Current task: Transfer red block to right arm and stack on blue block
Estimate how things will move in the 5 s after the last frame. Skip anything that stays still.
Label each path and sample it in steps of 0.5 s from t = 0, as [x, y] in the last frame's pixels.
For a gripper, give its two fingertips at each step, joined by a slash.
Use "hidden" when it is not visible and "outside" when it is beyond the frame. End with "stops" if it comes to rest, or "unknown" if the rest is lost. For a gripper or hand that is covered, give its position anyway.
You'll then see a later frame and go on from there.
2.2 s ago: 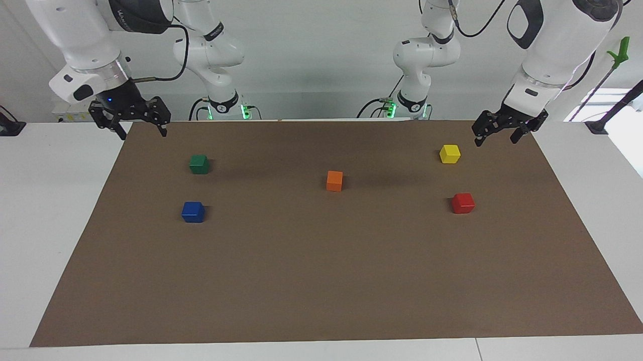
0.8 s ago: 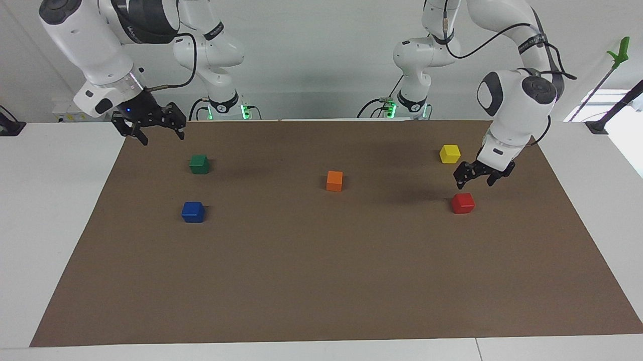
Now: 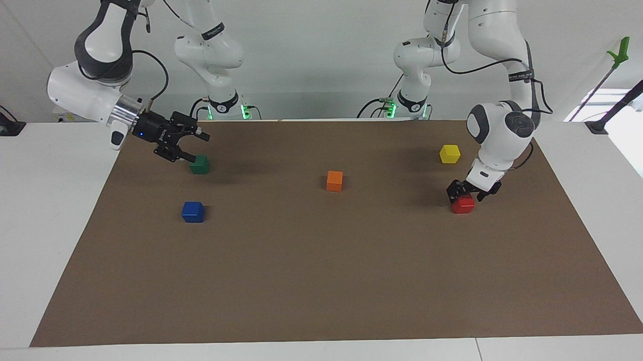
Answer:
red block: [463, 204] [465, 199] [443, 170] [387, 116] [348, 104] [326, 101] [308, 102] [303, 102] [305, 103] [308, 104] [312, 106]
robot's left gripper: [453, 201]/[478, 198] [454, 203]/[468, 201] [446, 171]/[460, 166] [381, 120]/[390, 111] [329, 111]/[330, 97] [306, 112]/[305, 98] [302, 111]/[301, 98] [298, 112]/[297, 100] [301, 115]/[299, 102] [303, 116]/[301, 98] [337, 124]/[335, 102]
robot's right gripper: [196, 159]/[209, 140] [222, 154]/[224, 130] [255, 137]/[247, 111] [276, 125]/[254, 103] [298, 115]/[271, 100] [310, 112]/[283, 100] [312, 113]/[285, 101] [323, 114]/[296, 101] [319, 111]/[303, 103] [320, 110]/[305, 101] [324, 114]/[309, 105]

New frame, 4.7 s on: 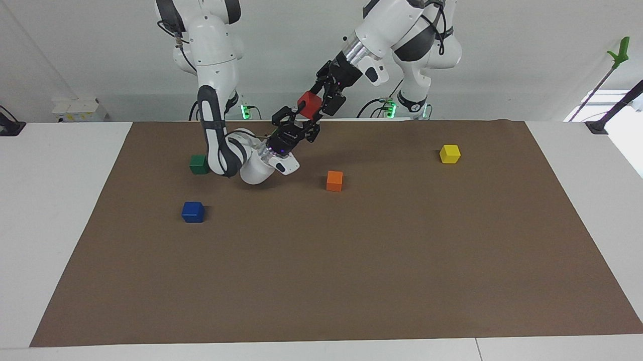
red block: [309, 104] [312, 105] [299, 83] [264, 57] [250, 76] [193, 111] [186, 147] [182, 180] [182, 201] [184, 206] [186, 208]
robot's left gripper: [313, 119]/[309, 97] [371, 138]/[369, 118] [445, 156]/[453, 140] [474, 150]/[499, 140] [486, 162]/[516, 153] [480, 139]/[511, 136] [472, 140]/[505, 138] [467, 141]/[500, 139] [468, 142]/[501, 140] [472, 143]/[506, 141] [474, 143]/[508, 141]
robot's right gripper: [321, 111]/[306, 102] [325, 112]/[311, 102] [311, 93]/[301, 79] [272, 73]/[273, 56] [241, 98]/[252, 86] [187, 120]/[205, 116] [177, 154]/[195, 153] [175, 187]/[192, 187] [174, 207]/[192, 207] [176, 214]/[194, 214] [181, 214]/[197, 215]

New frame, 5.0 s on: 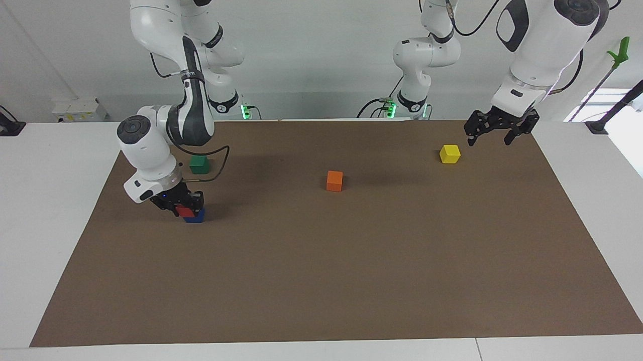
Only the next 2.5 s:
robot's right gripper: [181, 214]/[197, 215] [178, 214]/[195, 214] [170, 212]/[199, 213] [145, 195]/[178, 192] [136, 153]/[171, 149] [124, 123]/[160, 119]

